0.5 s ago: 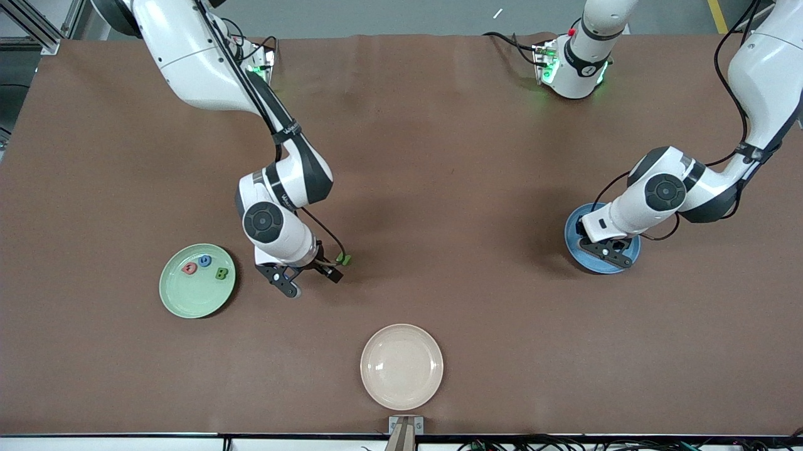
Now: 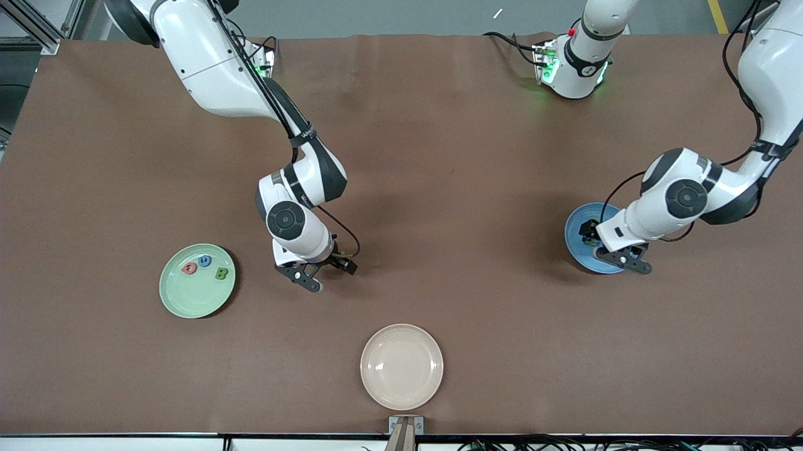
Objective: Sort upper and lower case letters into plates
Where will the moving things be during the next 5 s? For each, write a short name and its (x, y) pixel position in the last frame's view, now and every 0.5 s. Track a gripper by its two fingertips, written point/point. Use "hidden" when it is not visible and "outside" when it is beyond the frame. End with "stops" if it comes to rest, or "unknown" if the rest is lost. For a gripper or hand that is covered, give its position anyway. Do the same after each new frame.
robot's left gripper: (587, 239)/(618, 250) (609, 243)/(645, 251) (609, 245)/(644, 251) (587, 241)/(622, 246) (571, 243)/(608, 246) (601, 240)/(639, 243) (637, 219)/(679, 219) (659, 186)/(706, 185) (691, 176)/(742, 175) (705, 183)/(757, 182) (701, 187)/(752, 186)
robot's right gripper: (322, 253)/(349, 269) (326, 252)/(351, 266) (330, 250)/(351, 265) (337, 255)/(346, 262) (303, 255)/(313, 261) (239, 256)/(250, 259) (213, 266)/(224, 267) (197, 279)/(209, 279) (197, 279)/(208, 279) (192, 280)/(214, 280) (166, 273)/(200, 271)

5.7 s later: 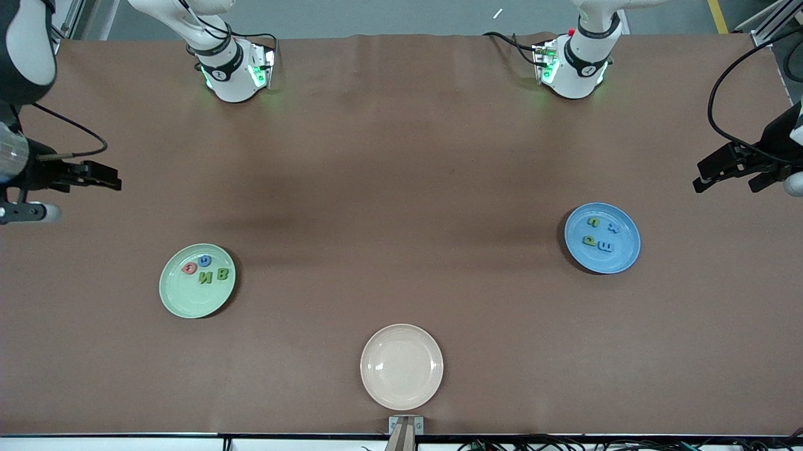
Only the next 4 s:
robot's right gripper: (72, 188)/(119, 186) (70, 196)/(118, 194) (46, 195)/(97, 193) (64, 182)/(111, 177) (52, 178)/(102, 174) (46, 170)/(98, 166) (58, 161)/(108, 156) (55, 156)/(106, 151) (46, 145)/(98, 142)

